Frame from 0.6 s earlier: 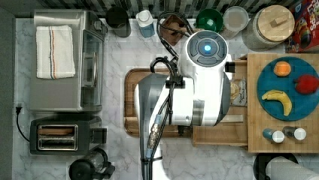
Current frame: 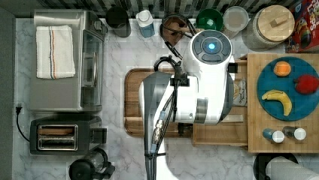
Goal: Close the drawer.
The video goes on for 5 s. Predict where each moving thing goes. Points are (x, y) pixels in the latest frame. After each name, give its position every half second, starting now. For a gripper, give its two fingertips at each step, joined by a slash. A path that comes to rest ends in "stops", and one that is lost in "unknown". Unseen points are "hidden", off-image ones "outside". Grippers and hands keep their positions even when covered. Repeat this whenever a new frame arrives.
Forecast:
wooden drawer with black handle: (224, 102) (224, 102) (224, 102) (224, 102) (224, 102) (224, 102) (224, 102) (224, 102) (232, 102) (242, 102) (258, 102)
gripper: (192, 84)/(187, 80) (194, 89)/(176, 77) (189, 91)/(165, 83) (174, 87)/(161, 85) (166, 84)/(161, 84) (168, 92)/(164, 92) (169, 102)/(165, 102) (173, 104)/(170, 104) (184, 103)/(180, 103) (195, 98)/(191, 98) (212, 97)/(208, 97)

